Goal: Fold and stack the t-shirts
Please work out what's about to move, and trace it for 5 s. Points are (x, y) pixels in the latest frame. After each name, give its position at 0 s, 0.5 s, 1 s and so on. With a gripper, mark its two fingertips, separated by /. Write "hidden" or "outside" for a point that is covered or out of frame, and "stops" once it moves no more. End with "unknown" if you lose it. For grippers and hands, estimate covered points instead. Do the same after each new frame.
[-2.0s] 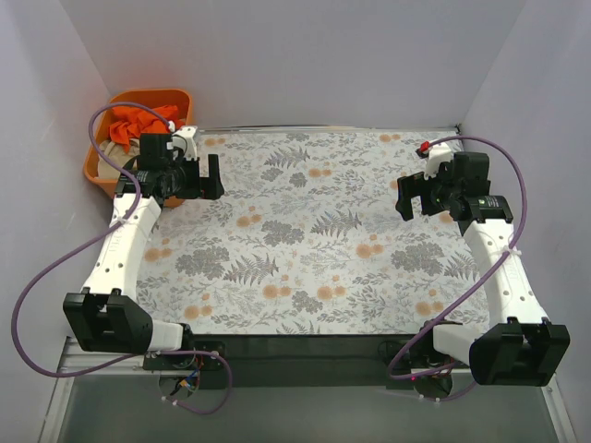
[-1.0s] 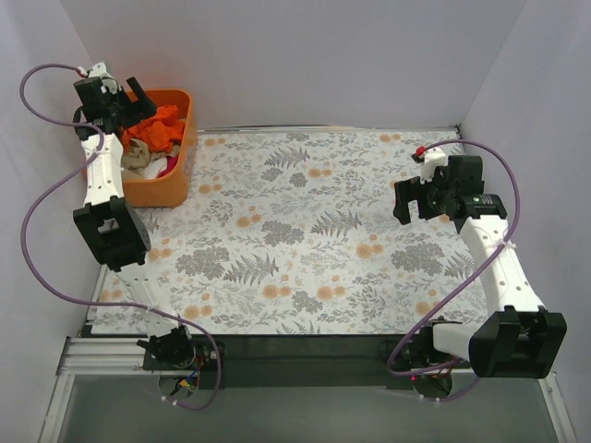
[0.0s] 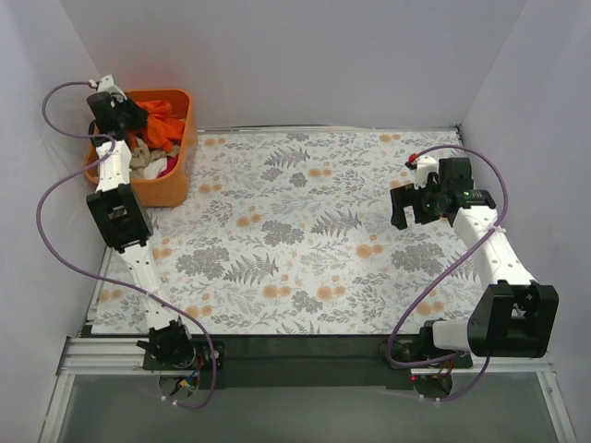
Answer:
orange t-shirt: (152, 125) (164, 71) (225, 90) (276, 197) (289, 238) (293, 236) (293, 236) (296, 237) (304, 223) (312, 205) (322, 195)
robot's left gripper: (145, 113)/(148, 112) (128, 39)/(132, 38) (181, 6)/(185, 8) (279, 170)/(282, 171) (284, 182)/(305, 195) (251, 224)/(265, 237) (259, 247)/(272, 262) (263, 248)/(273, 257) (255, 206)/(258, 207) (233, 100)/(236, 102) (225, 220)/(237, 236)
robot's right gripper: (393, 221)/(422, 212) (395, 217)/(425, 207) (400, 210)/(431, 200) (403, 208)/(434, 199) (397, 212)/(425, 203) (351, 219)/(364, 210) (320, 223)/(333, 215) (315, 227)/(322, 223) (344, 193)/(345, 193) (409, 117)/(409, 117) (405, 211)/(406, 211)

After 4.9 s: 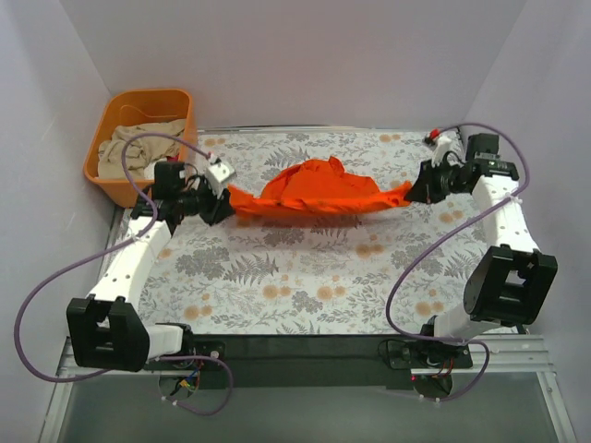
orange t-shirt: (319, 191) (331, 212) (334, 227) (323, 233) (312, 240) (298, 248) (295, 250) (296, 250) (300, 250) (302, 250) (321, 268)
robot's left gripper: (229, 205)/(235, 211) (254, 231)/(263, 256) (323, 245)/(323, 273) (342, 267)/(341, 283) (272, 278)/(271, 281) (235, 249)/(239, 268) (238, 227)/(250, 237) (255, 209)/(267, 215) (269, 205)/(281, 212) (267, 209)/(279, 216) (268, 214)/(277, 220)
robot's right gripper: (405, 196)/(406, 196) (404, 239)/(404, 239) (404, 244)/(404, 244) (407, 270)/(407, 270) (406, 211)/(416, 205) (349, 204)/(351, 202) (379, 234)/(380, 233) (399, 245)/(401, 242) (371, 211)/(380, 204) (386, 230)/(387, 229) (415, 260)/(421, 251)

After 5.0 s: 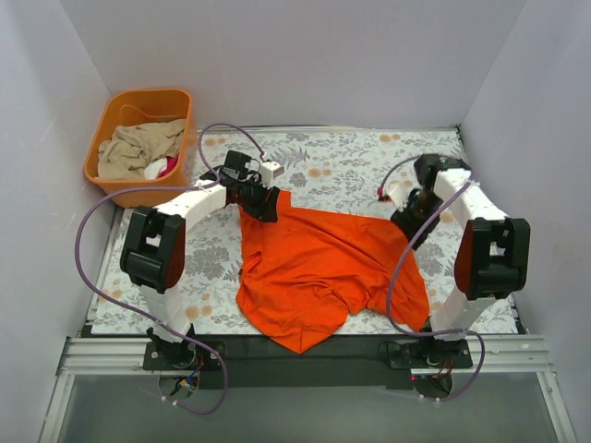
orange t-shirt: (321, 268) (321, 268) (321, 268) (321, 268) (321, 268) (321, 268) (321, 268) (323, 266) (324, 264) (330, 219) (324, 167)
robot's left gripper: (269, 214)/(277, 220) (263, 185)/(277, 193) (249, 187)/(267, 192) (243, 186)/(263, 192) (243, 181)/(263, 187) (243, 185)/(263, 191) (242, 176)/(262, 182) (240, 181)/(260, 187) (247, 185)/(254, 187) (249, 139)/(252, 139) (219, 78)/(223, 79)
robot's right gripper: (414, 249)/(420, 240) (407, 219)/(413, 216) (402, 231)/(410, 228) (402, 228)/(410, 225) (402, 221)/(410, 217) (403, 231)/(406, 229) (404, 229)/(405, 229) (404, 222)/(404, 222) (404, 219)/(405, 218) (416, 170)/(416, 170) (452, 112)/(453, 112)

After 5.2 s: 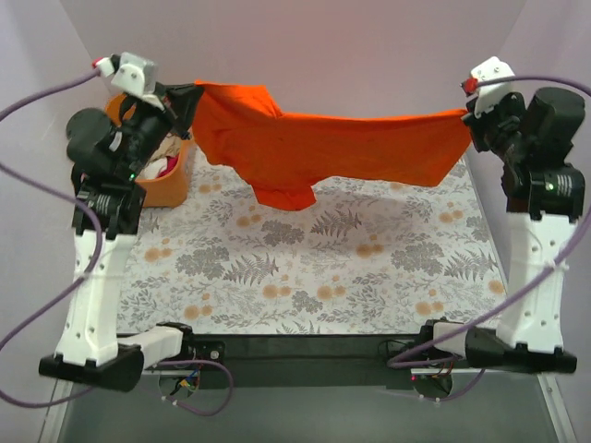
orange t-shirt: (319, 147) (319, 197) (319, 202) (316, 172) (321, 200) (323, 259) (328, 249) (328, 239) (330, 238) (334, 247) (336, 252)
robot's left gripper: (197, 83)/(202, 85) (147, 105)/(153, 108) (190, 78)/(195, 79) (160, 81)/(166, 83) (105, 108)/(112, 113) (211, 115)/(215, 117) (248, 155)/(251, 156) (254, 148)/(257, 149) (254, 153)/(257, 154) (266, 193)/(268, 195) (257, 198)/(259, 200)
robot's right gripper: (471, 112)/(472, 112) (514, 111)/(515, 110) (476, 110)/(477, 110) (500, 110)/(501, 110) (554, 113)/(556, 113) (455, 145)/(455, 145) (419, 176)/(420, 176) (418, 163)/(418, 163) (421, 162)/(421, 162) (426, 173)/(426, 172) (427, 174)/(427, 174)

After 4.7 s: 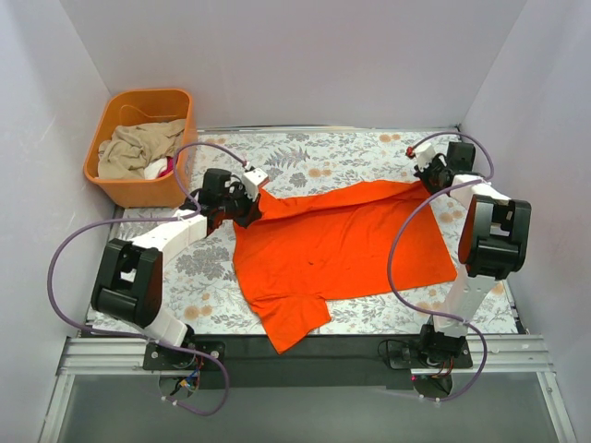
robot's left gripper: (260, 214)/(262, 216) (254, 188)/(256, 190) (250, 218)/(258, 227) (251, 189)/(264, 196) (248, 207)/(262, 214) (250, 213)/(263, 220) (251, 229)/(264, 236) (250, 232)/(262, 239) (256, 237)/(259, 238) (255, 217)/(257, 218) (250, 198)/(253, 200)
robot's right gripper: (425, 183)/(426, 182) (427, 173)/(428, 173) (418, 208)/(431, 192) (422, 176)/(430, 171) (418, 202)/(425, 197) (416, 211)/(423, 208) (418, 211)/(423, 208) (415, 214)/(421, 212) (415, 211)/(416, 211) (427, 182)/(427, 182) (427, 188)/(428, 188)

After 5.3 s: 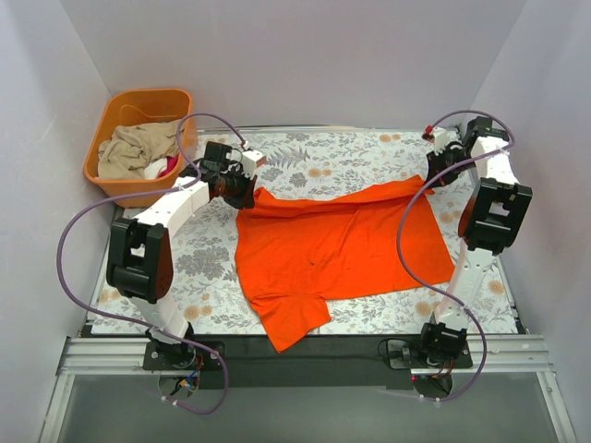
orange t-shirt: (338, 251) (338, 252) (338, 252) (338, 252) (339, 244) (338, 239) (335, 237) stops
robot's left gripper: (252, 204)/(254, 205) (251, 213)/(253, 214) (251, 212)/(254, 213) (251, 209)/(253, 211) (246, 193)/(248, 194) (250, 151)/(252, 153) (244, 156)/(256, 161) (238, 144)/(258, 149) (243, 150)/(263, 153) stops
robot's right gripper: (425, 187)/(426, 186) (416, 206)/(417, 206) (419, 196)/(420, 196) (422, 192)/(422, 192) (434, 179)/(434, 178) (426, 144)/(427, 144) (410, 158)/(430, 150) (408, 149)/(423, 144) (402, 152)/(417, 150) (402, 158)/(416, 155) (402, 158)/(404, 158)

